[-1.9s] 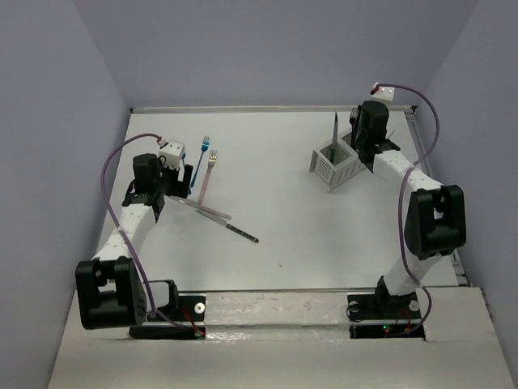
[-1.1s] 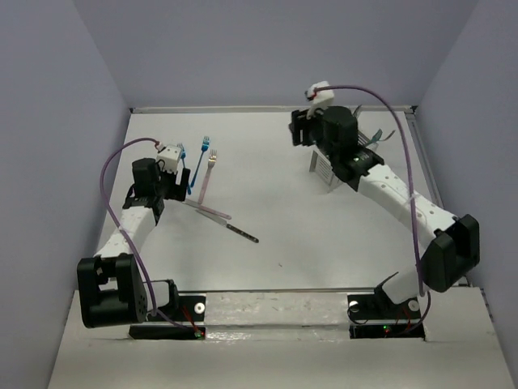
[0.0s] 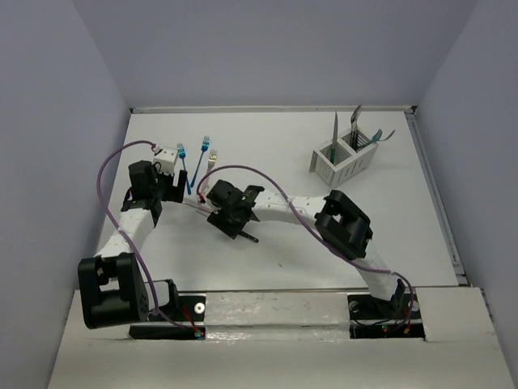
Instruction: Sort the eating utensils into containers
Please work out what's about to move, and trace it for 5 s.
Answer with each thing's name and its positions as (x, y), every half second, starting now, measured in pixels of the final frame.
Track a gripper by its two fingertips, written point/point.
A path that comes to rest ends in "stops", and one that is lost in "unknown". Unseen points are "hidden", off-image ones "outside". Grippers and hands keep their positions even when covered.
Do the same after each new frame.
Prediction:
black-handled knife: (227, 226) (247, 240) (277, 241) (283, 214) (282, 117) (333, 126) (336, 135) (333, 141) (327, 141) stops
robot's left gripper: (155, 181)/(181, 187) (155, 182)/(181, 188) (154, 180)/(180, 187) (154, 181)/(180, 188) (154, 180)/(180, 187) (154, 180)/(180, 187) (155, 181)/(181, 188) (155, 181)/(181, 188) (156, 182)/(181, 189) (168, 155)/(185, 159) (178, 163)/(187, 165)
robot's right gripper: (230, 235)/(236, 224) (254, 254)/(255, 253) (284, 243)/(287, 241) (286, 234)/(286, 234) (284, 124)/(284, 124) (335, 129)/(336, 129) (335, 140)/(335, 140) (331, 149)/(332, 149) (324, 145)/(345, 145) (325, 132)/(347, 131) (318, 142)/(338, 141)

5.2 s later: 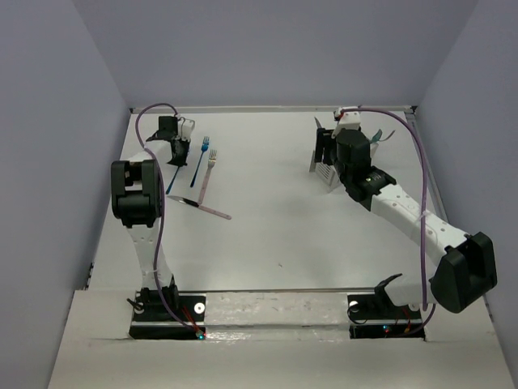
blue fork: (177, 169) (177, 174) (173, 131) (179, 130) (183, 135) (257, 119) (379, 90) (366, 118) (363, 125) (361, 130) (361, 130)
robot's left gripper: (182, 164)/(182, 164) (182, 165)/(182, 165) (171, 111)/(171, 111) (180, 125)/(180, 125) (184, 129)/(184, 129) (169, 129)/(196, 133) (162, 148)/(191, 153) (161, 154)/(190, 160) (163, 156)/(190, 162) (191, 147)/(200, 150) (195, 158)/(205, 162)
robot's right gripper: (318, 143)/(338, 141) (305, 149)/(326, 145) (219, 158)/(235, 142) (185, 147)/(199, 134) (180, 138)/(180, 138) (216, 129)/(216, 129) (373, 89)/(373, 89) (367, 123)/(367, 123) (361, 128)/(374, 131) (371, 101)/(384, 104) (357, 119)/(369, 121)

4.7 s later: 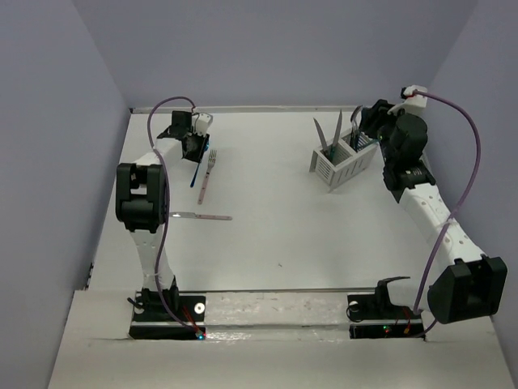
blue fork: (200, 161) (200, 161) (196, 165) (186, 117) (193, 130) (200, 129) (269, 114) (356, 112) (362, 118) (360, 129) (359, 130)
robot's left gripper: (194, 155)/(203, 158) (198, 155)/(206, 158) (201, 161)/(201, 161) (188, 108)/(188, 108) (193, 121)/(193, 121) (195, 122)/(195, 122) (178, 130)/(206, 139) (168, 163)/(195, 172) (167, 162)/(195, 172) (168, 164)/(195, 174) (196, 157)/(214, 167)
robot's right gripper: (363, 108)/(376, 110) (356, 120)/(369, 122) (357, 119)/(369, 121) (263, 128)/(279, 120) (191, 142)/(204, 133) (188, 132)/(188, 132) (268, 110)/(268, 110) (368, 108)/(368, 108) (364, 121)/(364, 121) (360, 122)/(380, 125) (367, 106)/(386, 109)

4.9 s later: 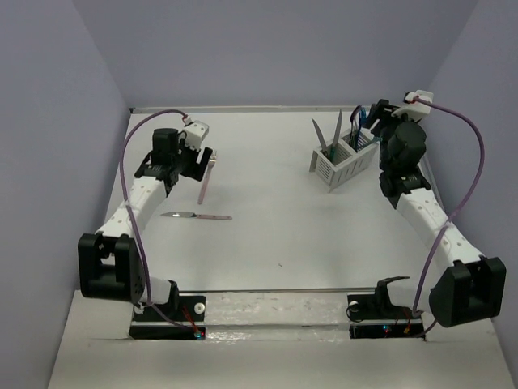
pink-handled fork: (207, 177) (208, 177) (208, 177) (204, 164) (203, 145) (197, 132) (195, 132) (205, 137) (238, 132) (370, 92) (363, 120)
robot's left gripper: (184, 156)/(206, 167) (205, 177)/(218, 184) (209, 180)/(209, 180) (199, 141)/(199, 141) (202, 141)/(202, 141) (200, 140)/(200, 140) (196, 140)/(196, 140) (208, 145)/(208, 145) (189, 142)/(216, 155) (158, 167)/(186, 175) (148, 173)/(176, 179)
robot's right gripper: (372, 103)/(393, 108) (353, 121)/(370, 124) (352, 123)/(369, 125) (297, 128)/(309, 124) (212, 130)/(223, 121) (200, 131)/(209, 128) (195, 135)/(200, 133) (196, 137)/(201, 134) (217, 133)/(217, 133) (369, 82)/(369, 82) (370, 112)/(370, 112)

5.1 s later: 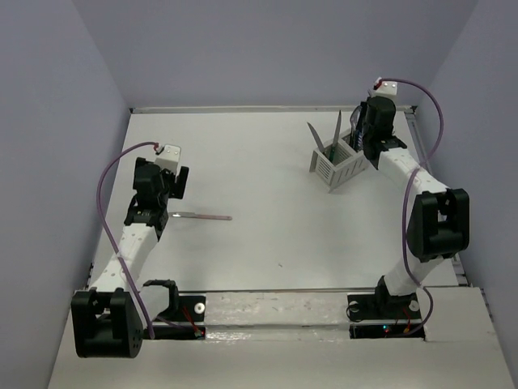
pink-handled knife: (197, 216) (197, 216) (197, 216) (197, 216) (197, 216) (221, 222) (275, 251) (273, 251) (271, 240) (331, 135) (343, 125)
robot's left gripper: (147, 173)/(175, 179) (147, 175)/(175, 181) (140, 179)/(168, 183) (138, 185)/(166, 189) stops
robot's right gripper: (367, 115)/(367, 115) (354, 123)/(371, 126) (241, 137)/(257, 120) (212, 224)/(216, 205) (218, 227)/(223, 212) (233, 225)/(233, 225) (281, 266)/(288, 260) (271, 258)/(278, 252) (272, 237)/(272, 237) (334, 95)/(334, 95) (343, 131)/(343, 131)

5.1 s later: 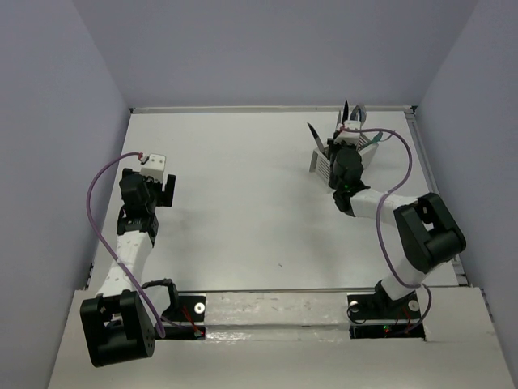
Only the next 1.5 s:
robot's right gripper: (342, 134)/(342, 134) (330, 133)/(353, 134) (379, 168)/(404, 183) (407, 202)/(421, 226)

